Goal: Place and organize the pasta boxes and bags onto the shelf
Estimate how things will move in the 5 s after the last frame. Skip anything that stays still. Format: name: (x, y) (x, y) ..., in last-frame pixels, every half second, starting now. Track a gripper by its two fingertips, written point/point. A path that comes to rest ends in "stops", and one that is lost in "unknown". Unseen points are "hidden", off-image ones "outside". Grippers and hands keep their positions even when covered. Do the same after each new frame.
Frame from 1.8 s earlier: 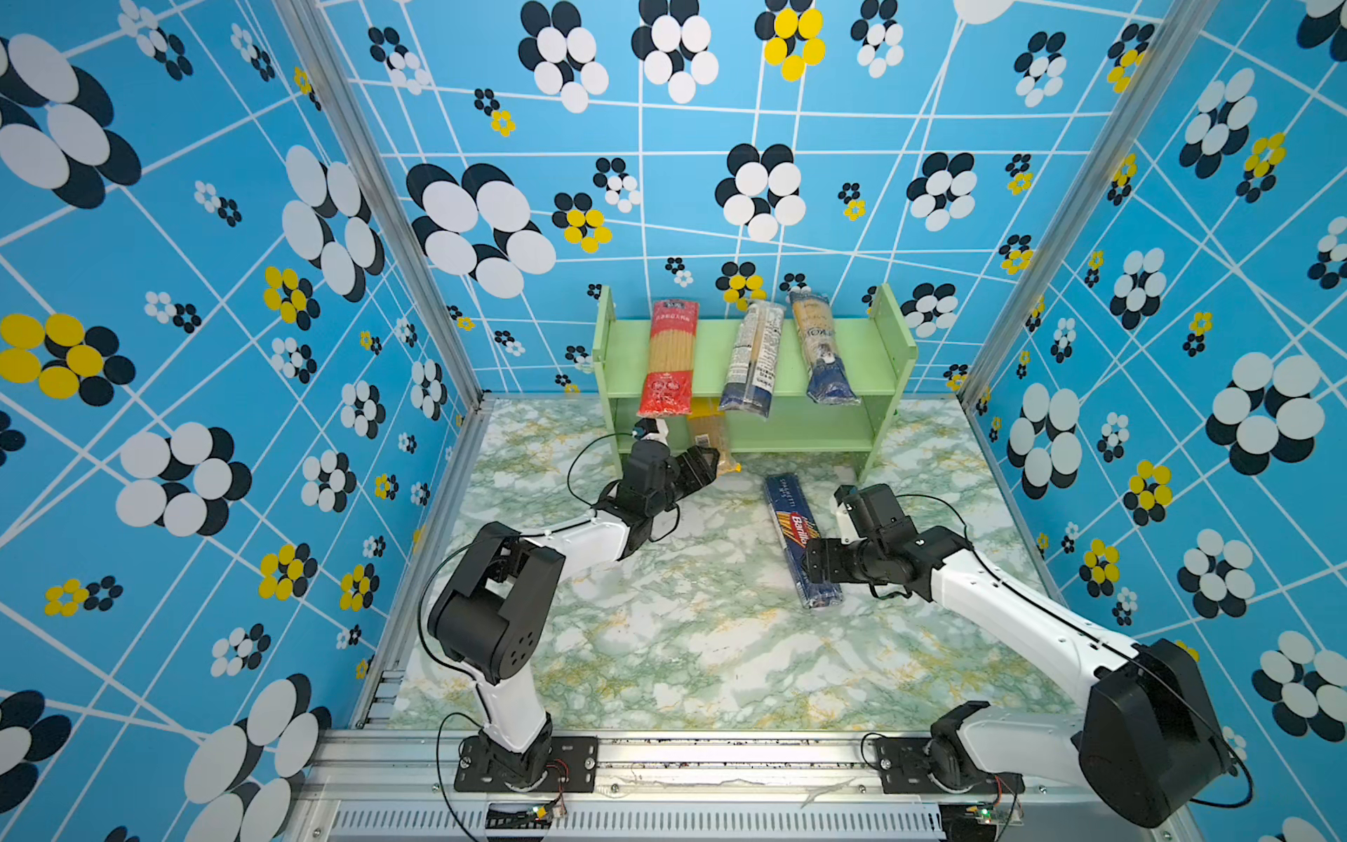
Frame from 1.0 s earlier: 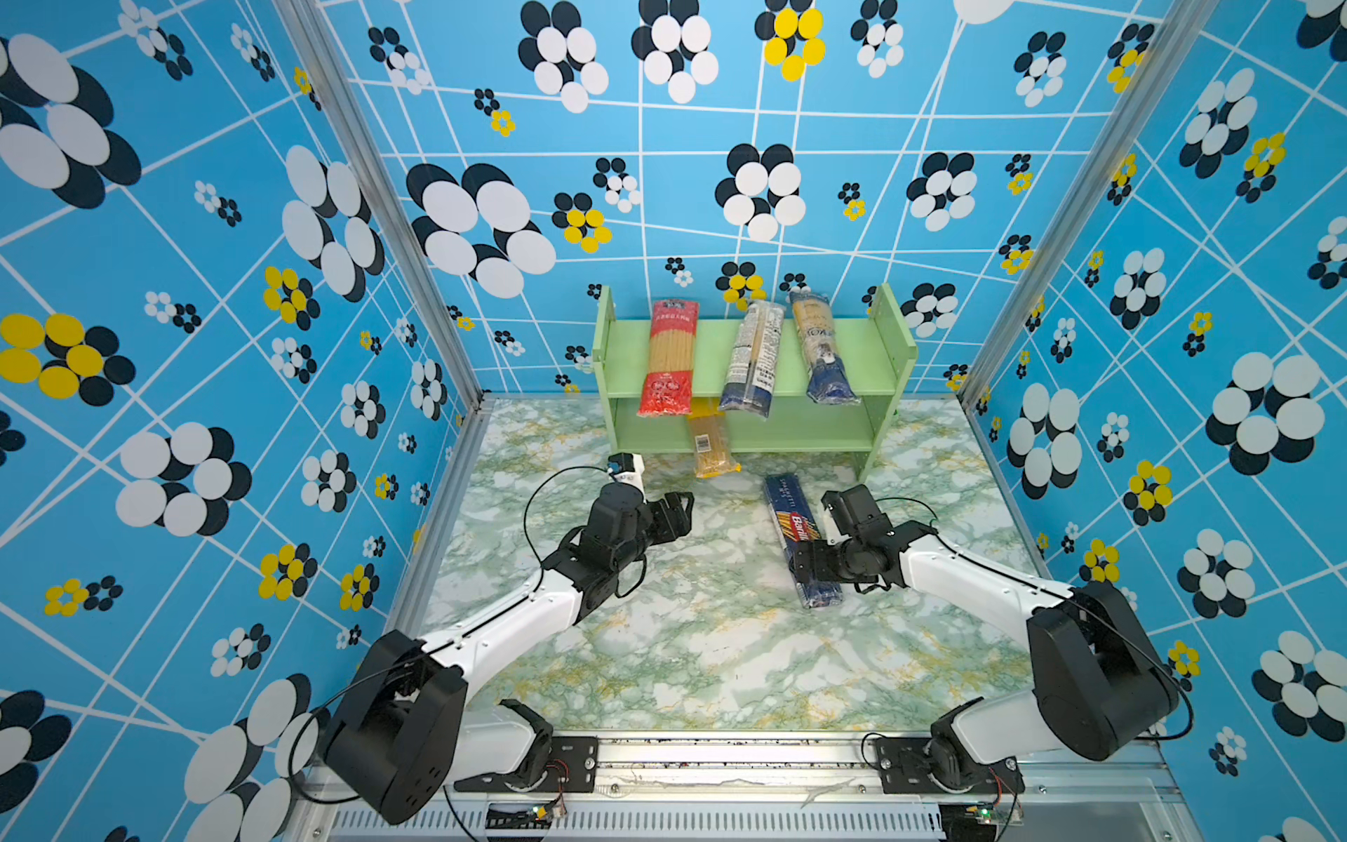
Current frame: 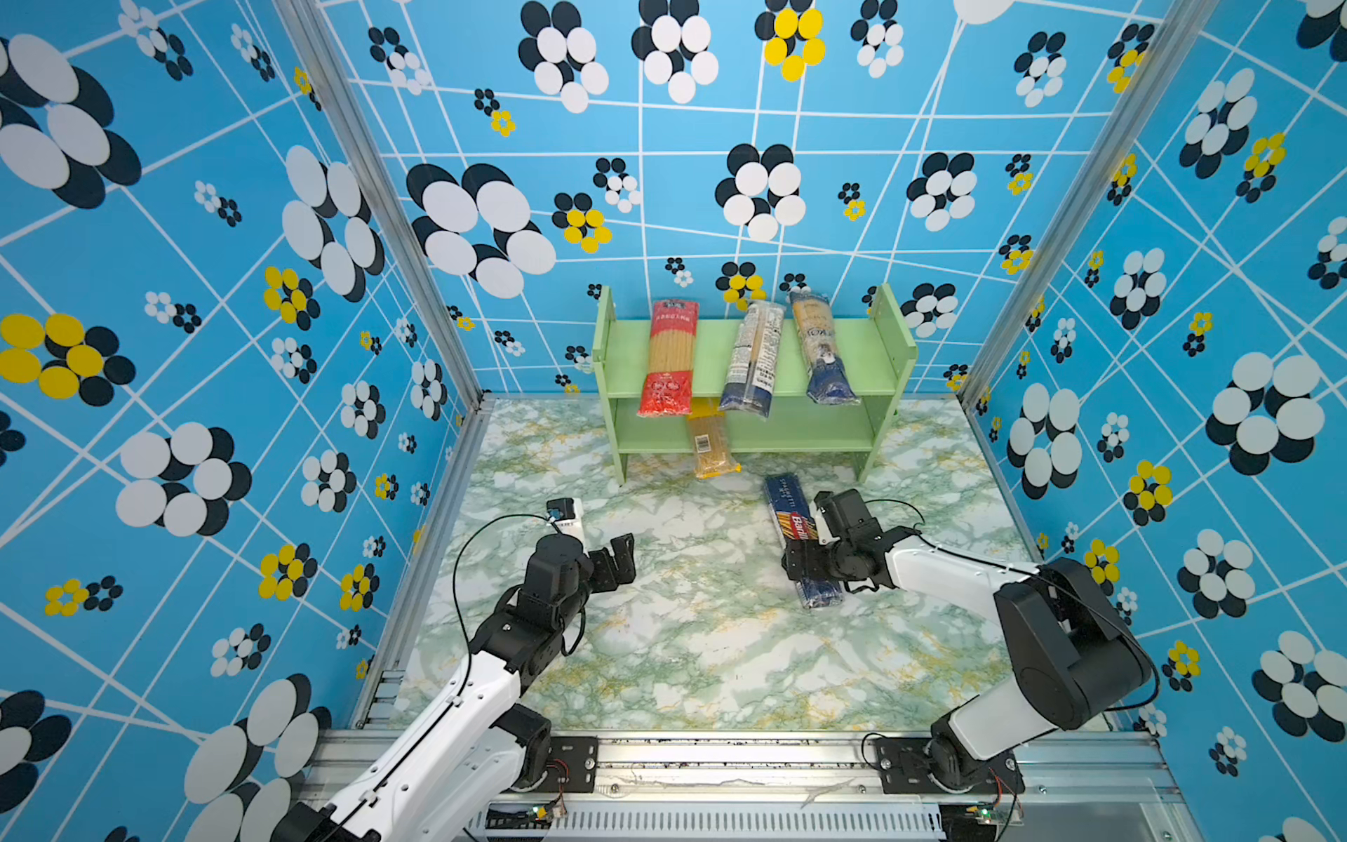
dark blue spaghetti bag: (800, 539) (799, 539) (798, 539) (800, 539) (807, 518) (806, 494) (799, 472) (793, 451) (789, 449) (786, 448) (783, 436)
robot's right gripper: (784, 564)/(828, 564) (784, 563)/(825, 561) (791, 559)/(815, 558) (793, 558)/(807, 558) (805, 553)/(820, 553) (807, 513)/(822, 514) (789, 483)/(803, 484) (784, 467)/(798, 468) (780, 473)/(794, 474) (779, 465)/(793, 466) (776, 455)/(790, 456)

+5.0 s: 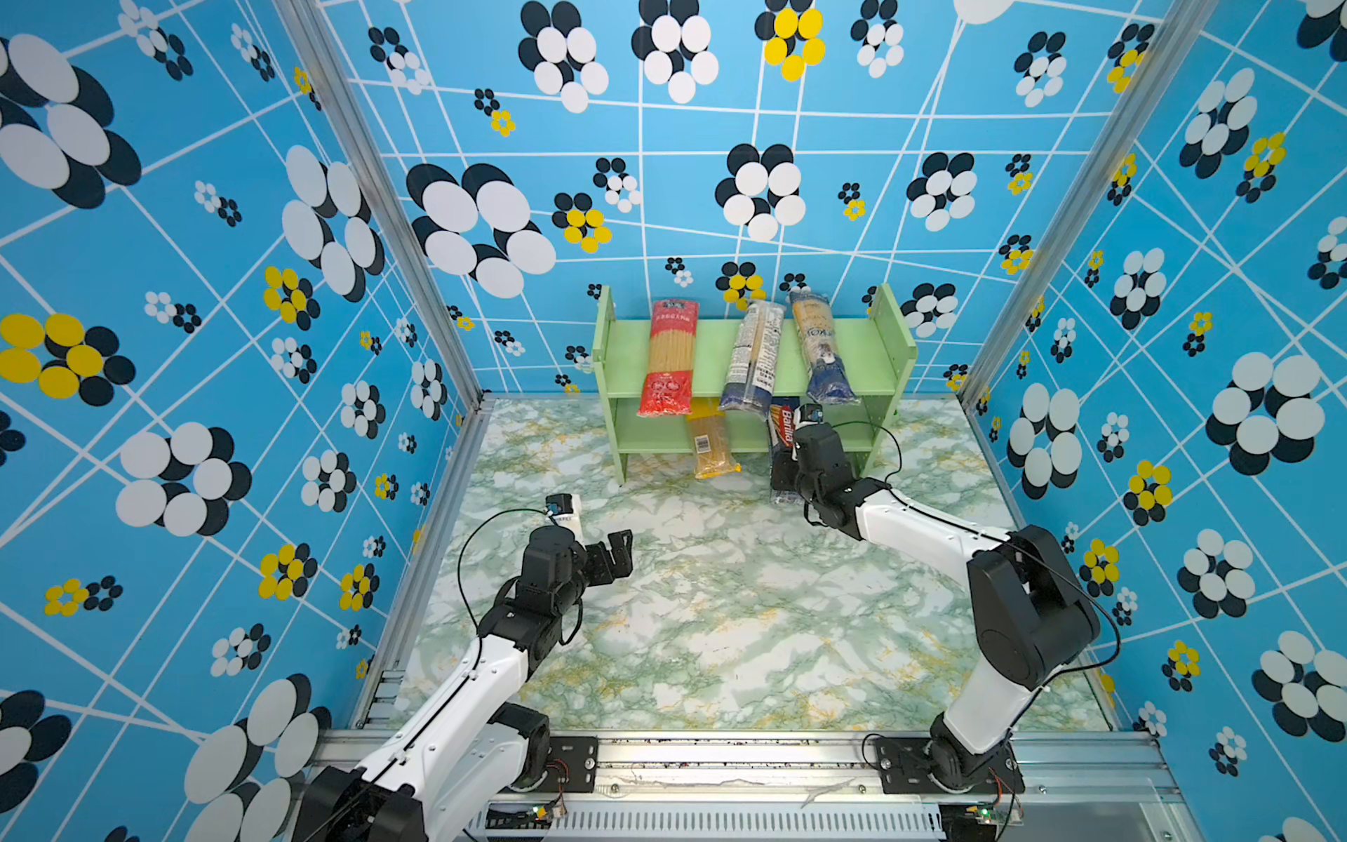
robot's left gripper: (582, 542)/(630, 534) (581, 541)/(629, 534) (581, 541)/(629, 534) (580, 541)/(628, 533) (581, 541)/(628, 533) (580, 541)/(628, 533) (578, 539)/(626, 532) (576, 541)/(624, 533) (576, 540)/(624, 533) (572, 534)/(621, 529) (533, 505)/(587, 500)
robot's right gripper: (776, 455)/(790, 456) (777, 449)/(791, 450) (776, 441)/(790, 442) (769, 441)/(801, 442) (770, 437)/(811, 438) (769, 444)/(812, 441) (784, 483)/(826, 477) (785, 489)/(828, 483) (784, 478)/(826, 474) (788, 481)/(830, 473) (818, 499)/(861, 488)

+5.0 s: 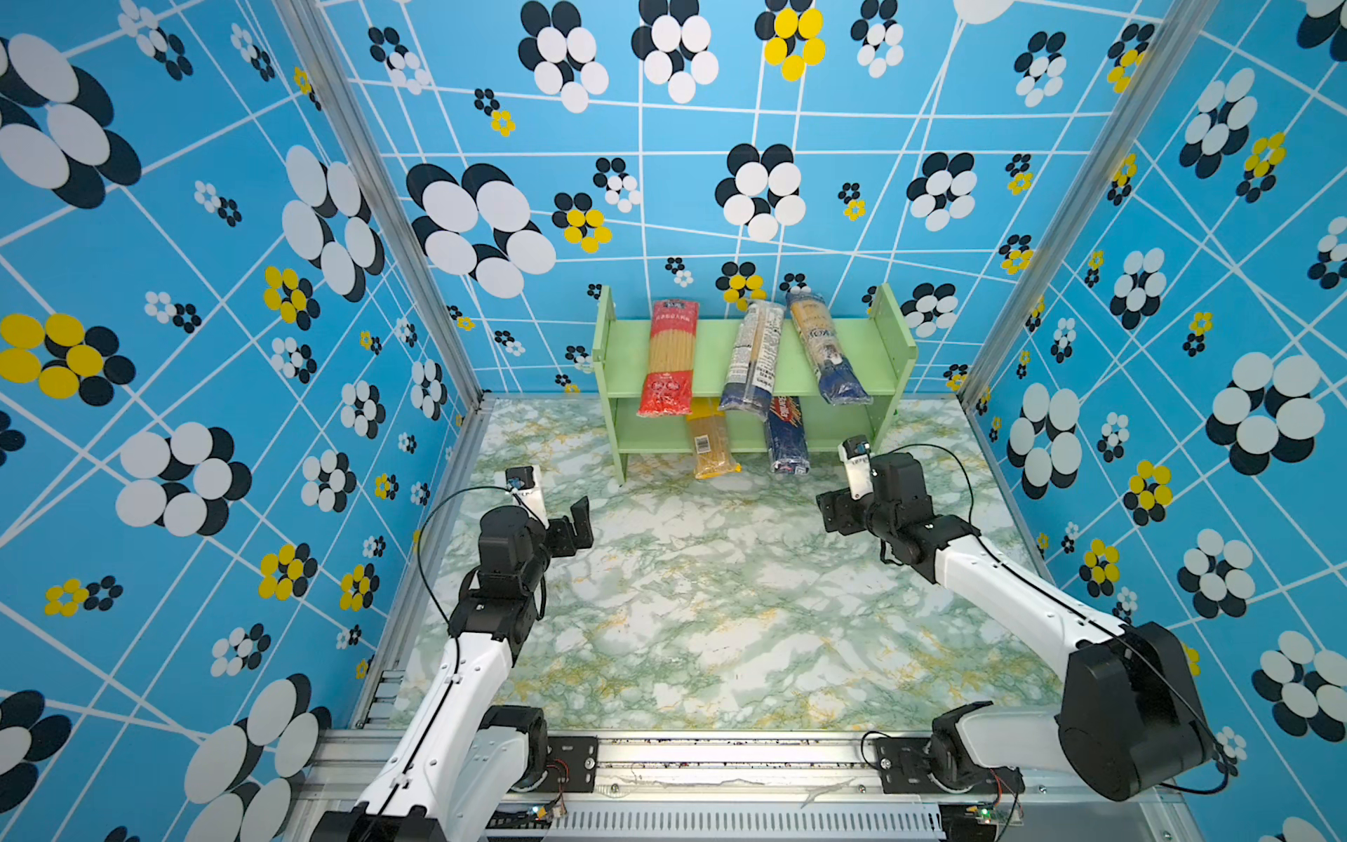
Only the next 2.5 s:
robot's right gripper: (818, 499)/(861, 488) (874, 515)/(919, 516) stops

